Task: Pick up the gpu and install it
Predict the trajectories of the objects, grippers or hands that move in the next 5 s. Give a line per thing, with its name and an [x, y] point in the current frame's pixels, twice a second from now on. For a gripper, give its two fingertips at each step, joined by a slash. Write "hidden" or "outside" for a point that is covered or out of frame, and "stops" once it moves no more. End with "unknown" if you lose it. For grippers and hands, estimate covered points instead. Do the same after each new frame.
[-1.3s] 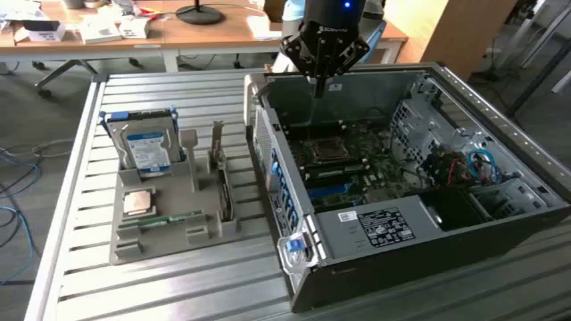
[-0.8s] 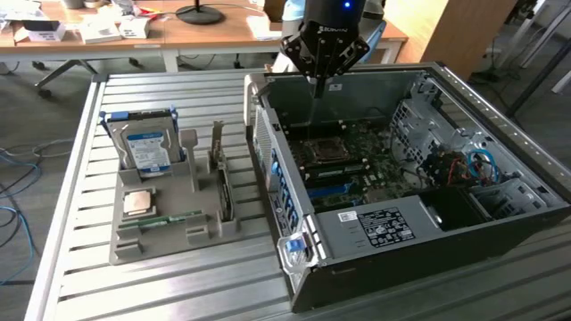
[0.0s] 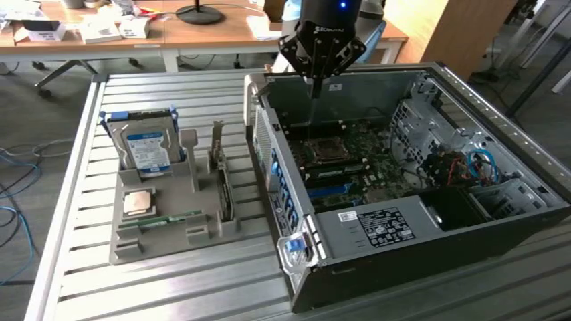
gripper: [314, 94]/[313, 94] [310, 94]/[310, 94] [305, 95]/[304, 95] [299, 96]/[299, 96] [293, 96]/[293, 96] [288, 97]/[287, 97] [282, 97]/[281, 97] [276, 98]/[276, 98] [270, 98]/[269, 98] [264, 99]/[264, 99] [258, 99]/[258, 99]

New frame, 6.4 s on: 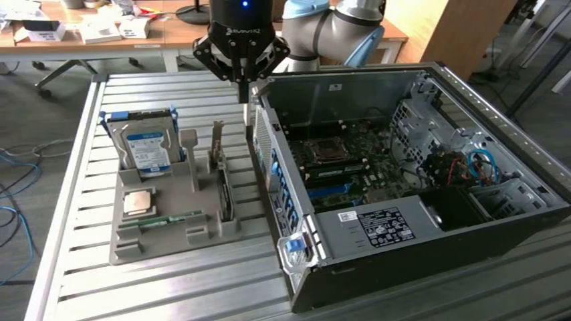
gripper: [244, 101]/[243, 101] [244, 101]/[243, 101] [243, 101]/[242, 101] [241, 101]/[241, 101] [240, 101]/[239, 101] [236, 101]/[236, 102] [231, 102]/[231, 102] [226, 103]/[225, 103] [221, 103]/[221, 103] stops

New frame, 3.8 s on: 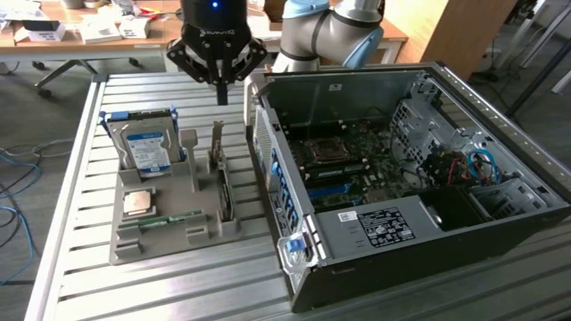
gripper: [223, 103]/[223, 103] [221, 103]/[220, 103] [221, 103]/[220, 103] [221, 105]/[220, 105] [221, 107]/[221, 107] [221, 111]/[221, 111] [221, 114]/[221, 114] [221, 117]/[220, 117] stops

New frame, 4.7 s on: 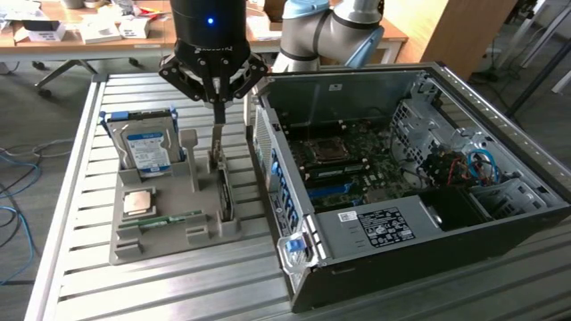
gripper: [221, 121]/[221, 121] [221, 121]/[221, 121] [221, 121]/[221, 121] [225, 121]/[217, 122] [231, 120]/[210, 122] [232, 120]/[209, 122] [232, 123]/[210, 124] [232, 124]/[210, 126] [232, 124]/[210, 126] [234, 124]/[208, 126] [239, 122]/[203, 125]

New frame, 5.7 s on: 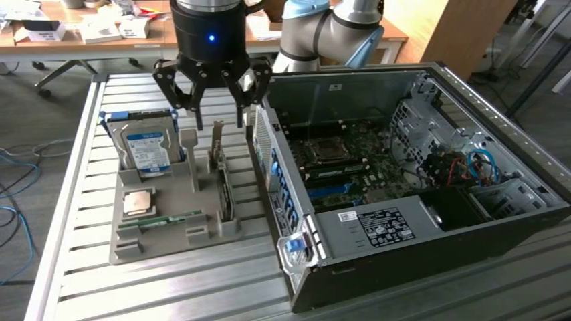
gripper: [239, 125]/[203, 128] [239, 129]/[204, 132] [239, 133]/[204, 136] [239, 137]/[205, 140] [239, 140]/[205, 143] [239, 142]/[206, 145] [239, 143]/[206, 146] [239, 145]/[206, 148] stops

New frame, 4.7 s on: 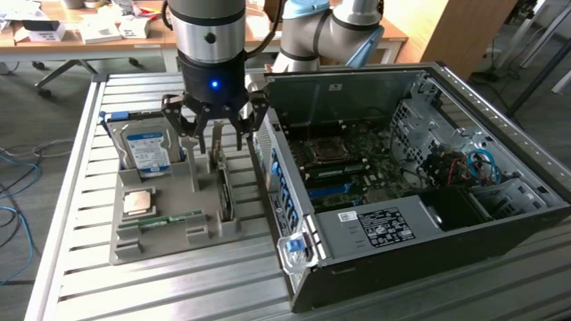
gripper: [239, 148]/[207, 151] [239, 148]/[207, 151] [241, 148]/[208, 151] [242, 148]/[210, 151] [242, 149]/[210, 152] [242, 152]/[211, 155] [242, 155]/[211, 158] [242, 157]/[211, 160] stops

